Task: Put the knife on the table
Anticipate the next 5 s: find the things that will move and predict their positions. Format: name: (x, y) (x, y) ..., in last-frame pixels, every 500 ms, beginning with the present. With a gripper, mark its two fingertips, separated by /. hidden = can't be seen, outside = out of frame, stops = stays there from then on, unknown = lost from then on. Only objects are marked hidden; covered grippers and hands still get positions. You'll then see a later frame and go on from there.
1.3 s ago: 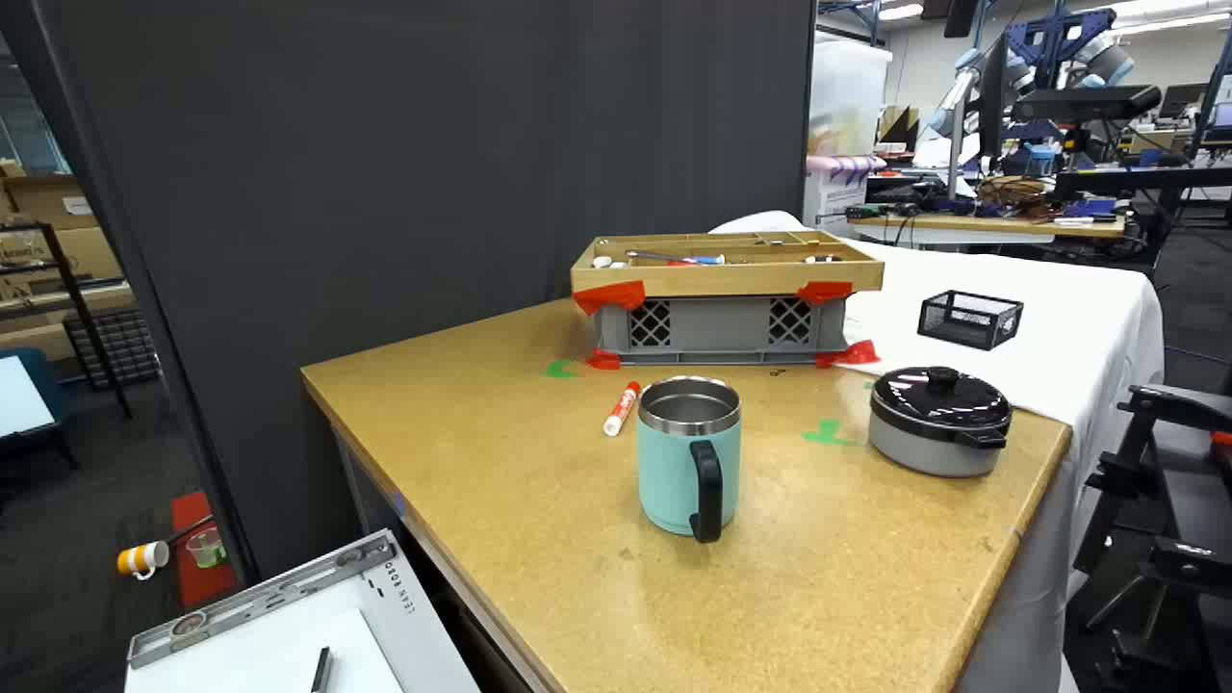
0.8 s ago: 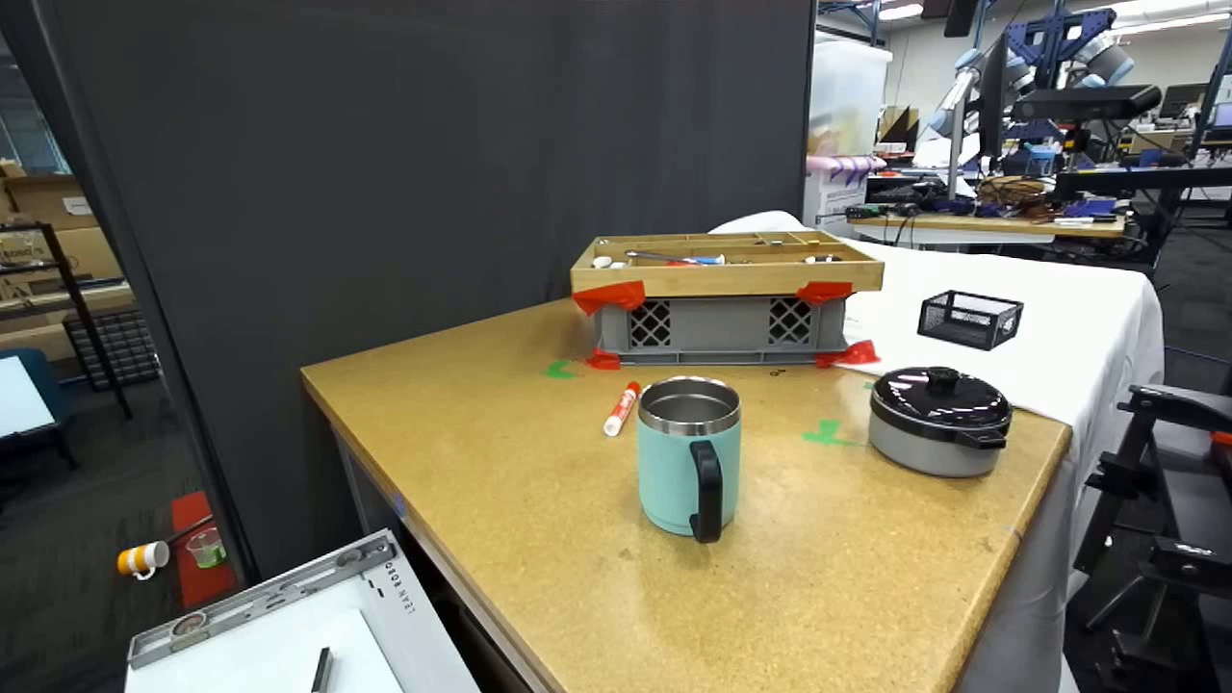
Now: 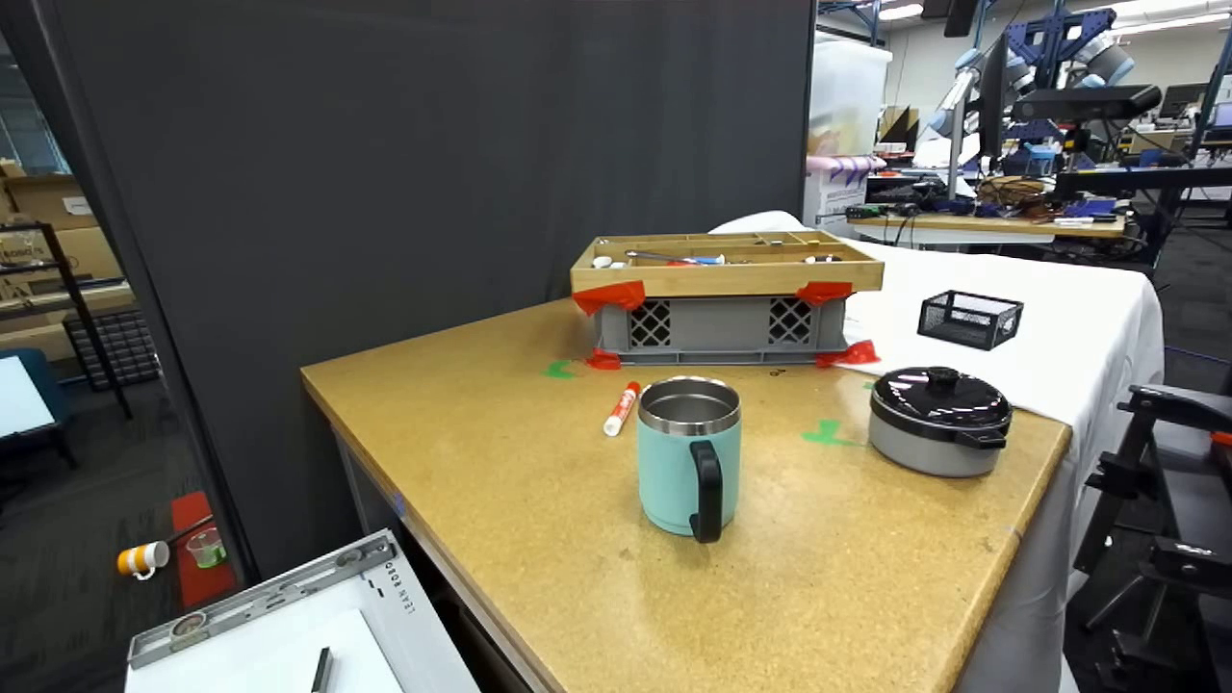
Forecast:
gripper: (954, 32)/(936, 17) (954, 32)/(936, 17) (946, 40)/(933, 27) (848, 67)/(847, 63) (763, 98)/(772, 102) (755, 110)/(766, 115) (738, 125)/(746, 132) (683, 159)/(687, 170) (661, 192)/(669, 207) (662, 216)/(671, 229) (668, 232)/(676, 245)

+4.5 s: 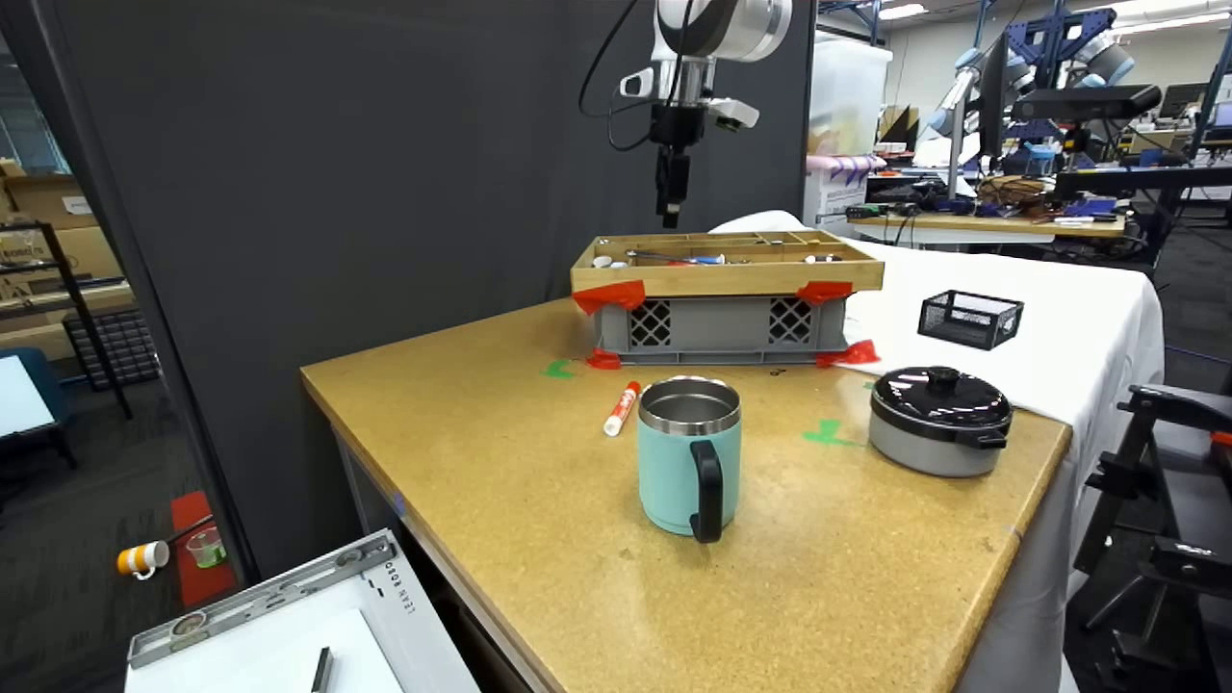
silver table knife: (693, 260) (693, 260) (693, 260) (693, 260) (693, 260) (690, 244) (702, 188) (724, 183) (739, 231) (753, 289) (770, 350)
gripper: (662, 214)/(670, 228) (667, 231)/(676, 244) (667, 248)/(676, 260) (664, 258)/(670, 266) (662, 259)/(663, 261) (657, 248)/(658, 250) (666, 175)/(668, 176) (690, 179)/(693, 179) (715, 232)/(719, 232) (725, 292)/(729, 293) (729, 345)/(733, 347)

